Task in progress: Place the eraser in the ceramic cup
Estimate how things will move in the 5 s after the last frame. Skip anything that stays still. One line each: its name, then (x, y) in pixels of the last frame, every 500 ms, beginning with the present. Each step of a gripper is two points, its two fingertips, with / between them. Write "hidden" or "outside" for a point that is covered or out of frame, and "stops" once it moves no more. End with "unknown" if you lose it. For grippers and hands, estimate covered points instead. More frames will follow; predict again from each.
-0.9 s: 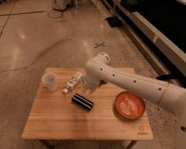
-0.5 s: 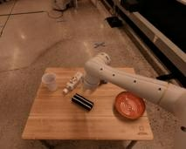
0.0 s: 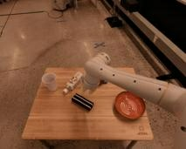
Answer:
robot's right gripper: (89, 93)/(78, 93) (89, 93)/(78, 93) (88, 93)/(80, 94) (89, 94)/(78, 95) (91, 93)/(72, 97) (90, 91)/(73, 98) (90, 92)/(73, 100) (87, 95)/(71, 102) (87, 96)/(72, 104) (81, 99)/(76, 101) (76, 95)/(75, 96)

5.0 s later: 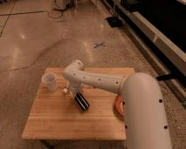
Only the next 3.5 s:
black eraser with white stripes: (81, 100) (72, 89) (63, 79) (56, 72) (50, 69) (46, 70) (44, 70) (49, 78)
robot's right gripper: (76, 95)/(75, 96) (66, 82)/(65, 82) (56, 76)/(55, 76) (50, 68)/(49, 69) (45, 65)/(44, 66) (45, 64)/(35, 68) (47, 63)/(31, 71) (47, 62)/(31, 70)

